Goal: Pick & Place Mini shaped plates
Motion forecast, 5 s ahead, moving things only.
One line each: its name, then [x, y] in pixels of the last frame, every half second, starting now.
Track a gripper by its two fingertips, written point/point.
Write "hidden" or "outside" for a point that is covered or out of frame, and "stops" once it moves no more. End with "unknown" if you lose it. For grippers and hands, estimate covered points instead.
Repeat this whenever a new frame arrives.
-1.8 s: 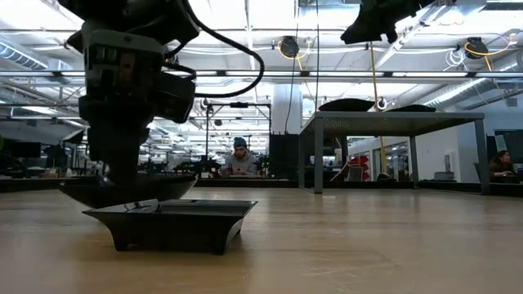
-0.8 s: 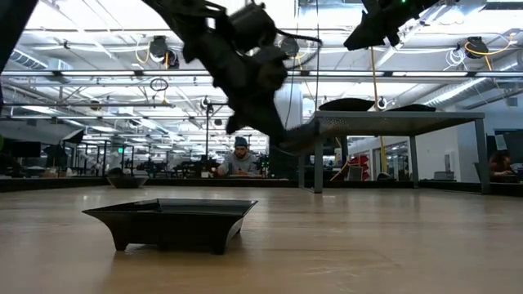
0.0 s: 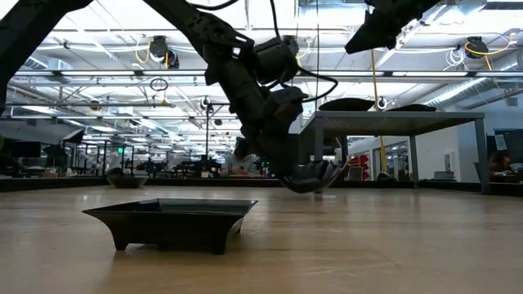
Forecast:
black round mini plate: [311, 177] [310, 189] [310, 189] [310, 189] [310, 189] [310, 189] [312, 185] [325, 118] [340, 59] [347, 91] [351, 104]
robot's left gripper: [292, 173]/[292, 172] [287, 170]/[293, 163] [259, 98]/[265, 85] [229, 21]/[231, 4] outside outside outside outside outside outside outside
robot's right gripper: [347, 49]/[349, 52] [344, 40]/[345, 44] [341, 48]/[337, 53] [334, 121]/[327, 123] [331, 174]/[318, 164] [330, 196]/[320, 187] [322, 184]/[322, 184] [312, 55]/[312, 55] [337, 47]/[337, 47] [345, 81]/[345, 81] [340, 87]/[341, 87]

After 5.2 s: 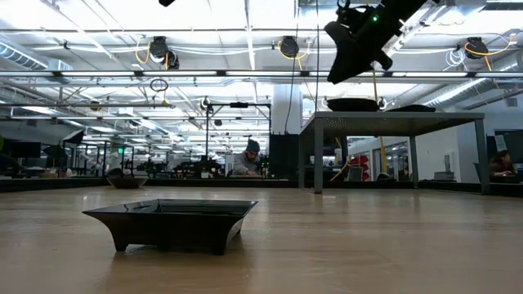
black square footed mini plate: [170, 225] [170, 225] [170, 225] [170, 225] [169, 227] [168, 229] [223, 191] [285, 142] [307, 120] [330, 97] [343, 84]
robot's left gripper: outside [185, 17]/[187, 1] [152, 31]/[152, 16] [150, 28]/[149, 13] [150, 27]/[148, 12] [148, 28]/[146, 13] [146, 29]/[144, 14] [146, 29]/[145, 14] [148, 31]/[147, 17] [167, 34]/[170, 23] [193, 23]/[199, 15]
robot's right gripper: [332, 81]/[336, 82] [305, 38]/[308, 46] [293, 45]/[292, 58] [291, 76]/[279, 97] [207, 136]/[199, 146] [201, 163]/[192, 171] [224, 192]/[218, 194] [273, 119]/[273, 119] [303, 75]/[303, 75] [327, 71]/[327, 71] [368, 89]/[368, 89]

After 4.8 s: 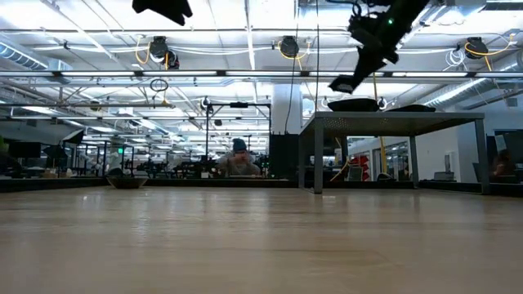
robot's left gripper: [186, 27]/[191, 18] [196, 23]/[203, 15] [196, 24]/[203, 15] [196, 24]/[203, 15] [196, 24]/[203, 15] [196, 24]/[203, 15] [160, 91]/[170, 88] [110, 143]/[124, 145] [123, 155]/[131, 158] [135, 158]/[147, 159] [130, 186]/[142, 188]
robot's right gripper: [355, 82]/[355, 82] [375, 96]/[375, 96] [369, 103]/[369, 103] [371, 108]/[371, 108] [368, 111]/[369, 111] [367, 92]/[374, 94] [369, 58]/[376, 61] [372, 51]/[378, 54] [372, 52]/[378, 54] [370, 54]/[376, 56] [368, 55]/[374, 56]

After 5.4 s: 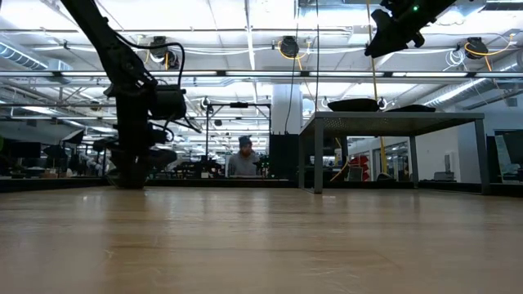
black round mini plate: [127, 180] [146, 175] [186, 144] [224, 148] [238, 174] [241, 187] stops
robot's left gripper: [131, 192]/[139, 194] [155, 175]/[155, 175] [194, 124]/[194, 124] [215, 141]/[214, 141] [227, 188]/[226, 188] [229, 184]/[227, 188] [224, 129]/[223, 130] [205, 69]/[204, 62] [194, 38]/[195, 24] [192, 35]/[193, 19] [192, 36]/[192, 20]
robot's right gripper: [368, 55]/[374, 57] [368, 55]/[374, 57] [345, 47]/[348, 52] [303, 32]/[305, 39] [295, 22]/[298, 29] [290, 31]/[294, 37] [288, 34]/[293, 40] [277, 73]/[278, 78] [275, 121]/[272, 119] [264, 135]/[262, 133] [254, 177]/[251, 169]

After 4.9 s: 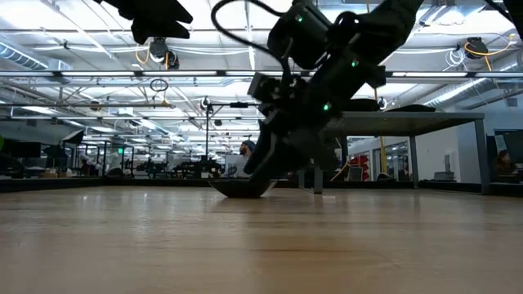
black round mini plate: [243, 188] [243, 188] [249, 184] [280, 97] [321, 51] [351, 75] [357, 85] [359, 96] [357, 103] stops
robot's left gripper: [192, 36]/[192, 20] [192, 36]/[192, 20] [192, 36]/[193, 20] [192, 36]/[192, 20] [192, 36]/[192, 20] [191, 39]/[194, 25] [188, 42]/[194, 32] [188, 42]/[195, 31] [188, 42]/[195, 31] [170, 64]/[171, 41] [77, 124]/[35, 94]
robot's right gripper: [256, 172]/[252, 164] [257, 184]/[256, 175] [258, 179]/[258, 178] [253, 59]/[253, 59] [329, 45]/[329, 45] [361, 74]/[361, 74] [363, 78]/[363, 78] [366, 91]/[366, 91] [357, 89]/[356, 88] [323, 43]/[325, 44] [313, 3]/[317, 10]

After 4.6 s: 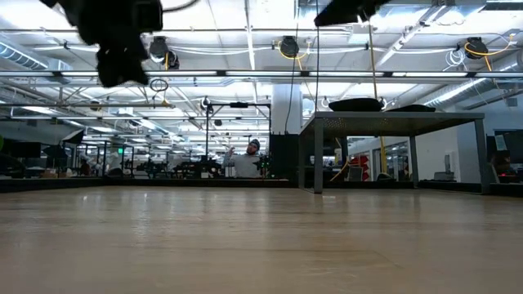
robot's left gripper: [153, 80]/[151, 54] [61, 127]/[1, 95] [36, 102]/outside outside outside outside outside outside outside [78, 144]/[76, 144] [326, 122]/[326, 121]
robot's right gripper: [316, 25]/[318, 28] [313, 0]/[317, 7] [320, 17]/[322, 21] [326, 28]/[327, 31] [326, 27]/[327, 31] [326, 27]/[327, 31] [326, 27]/[327, 31] [329, 32]/[329, 35] [330, 34]/[331, 36] [330, 31]/[331, 34] outside

